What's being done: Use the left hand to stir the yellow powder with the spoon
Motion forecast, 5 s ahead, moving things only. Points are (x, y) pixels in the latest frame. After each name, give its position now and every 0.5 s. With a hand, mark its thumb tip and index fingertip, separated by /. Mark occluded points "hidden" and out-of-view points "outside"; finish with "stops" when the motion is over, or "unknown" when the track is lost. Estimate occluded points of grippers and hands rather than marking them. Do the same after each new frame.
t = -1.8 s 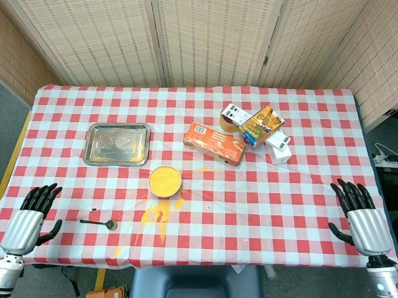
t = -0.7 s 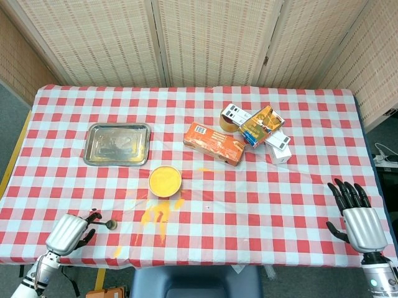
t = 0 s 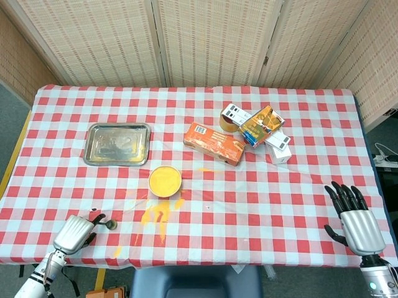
small dark metal spoon: (99, 223) (99, 223) (99, 223) (99, 224) (98, 225) (96, 225) (98, 227) (99, 228) (98, 228) (101, 221) (119, 197)
left robot hand: (95, 233)/(104, 215) (98, 230)/(106, 217) (101, 228)/(106, 219) (102, 226)/(105, 219) (101, 227)/(104, 219) (100, 227)/(103, 220) (101, 229)/(106, 221) (102, 229)/(106, 223) (102, 229)/(105, 223) (104, 223)/(107, 218) (122, 200)/(125, 195)

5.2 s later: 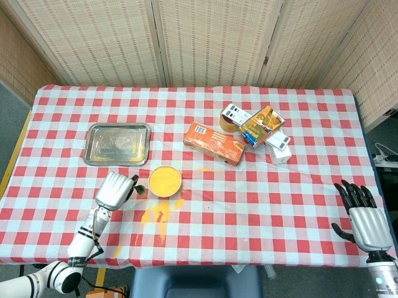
small dark metal spoon: (129, 185) (161, 180) stops
left robot hand: (133, 188)/(136, 182) (165, 183)/(170, 172) (162, 179)/(168, 165) (147, 174)/(153, 158) (144, 173)/(149, 162) stops

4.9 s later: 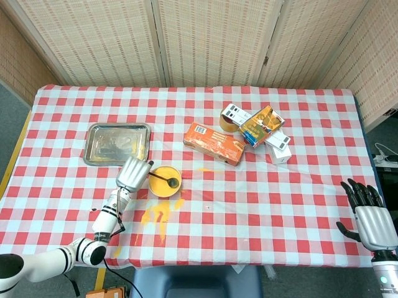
small dark metal spoon: (162, 178) (159, 174) (155, 173) (152, 167) (152, 166) (150, 166) (156, 173) (155, 178) (150, 168) (153, 170) (155, 175)
left robot hand: (147, 174)/(152, 162) (142, 169)/(147, 158) (141, 168)/(146, 158) (150, 167)/(149, 161) (155, 166)/(155, 161) (154, 166)/(152, 161) (159, 174)/(157, 168) (156, 178)/(155, 172) (152, 168)/(150, 163) (155, 170)/(154, 165) (157, 175)/(156, 170)
right robot hand: (337, 222)/(341, 183) (337, 222)/(341, 183) (336, 224)/(340, 183) (336, 228)/(340, 186) (336, 230)/(341, 188) (336, 230)/(340, 188) (337, 230)/(341, 188) (335, 231)/(340, 189) (338, 229)/(343, 188) (335, 231)/(339, 189) (334, 232)/(337, 190)

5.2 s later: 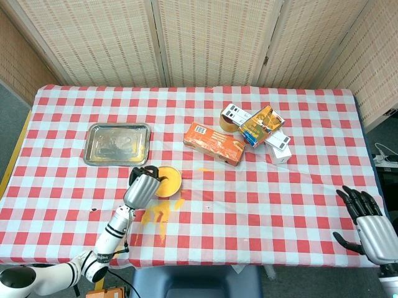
small dark metal spoon: (155, 178) (157, 179) (159, 184) (154, 176) (151, 170) (150, 169) (152, 170) (152, 174) (152, 176) (151, 169) (151, 174)
left robot hand: (157, 178)/(157, 173) (157, 178)/(156, 172) (159, 183)/(158, 177) (154, 174)/(152, 169) (150, 169)/(149, 163) (150, 168)/(148, 162) (152, 170)/(150, 164) (151, 173)/(149, 168) (150, 175)/(149, 169) (150, 169)/(148, 163) (149, 172)/(148, 167)

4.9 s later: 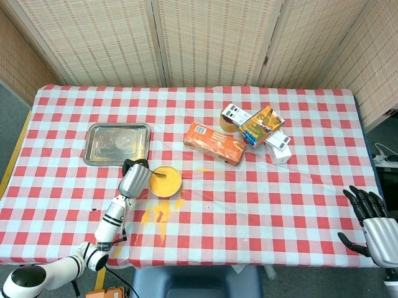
small dark metal spoon: (152, 172) (150, 181) (152, 186) (147, 178) (146, 169) (144, 169) (129, 152) (123, 154) stops
left robot hand: (150, 171)/(148, 166) (147, 179)/(146, 173) (149, 184)/(148, 178) (146, 177)/(144, 169) (143, 168)/(141, 162) (140, 168)/(138, 161) (125, 151)/(123, 141) (119, 151)/(121, 127) (125, 153)/(131, 125) (108, 200)/(113, 168) (76, 222)/(78, 189)
right robot hand: (338, 233)/(344, 191) (336, 235)/(341, 192) (338, 235)/(343, 192) (340, 234)/(345, 191) (340, 233)/(345, 190) (339, 234)/(344, 191) (341, 232)/(346, 190) (341, 230)/(346, 188) (339, 228)/(345, 187) (331, 228)/(335, 187) (338, 229)/(342, 188)

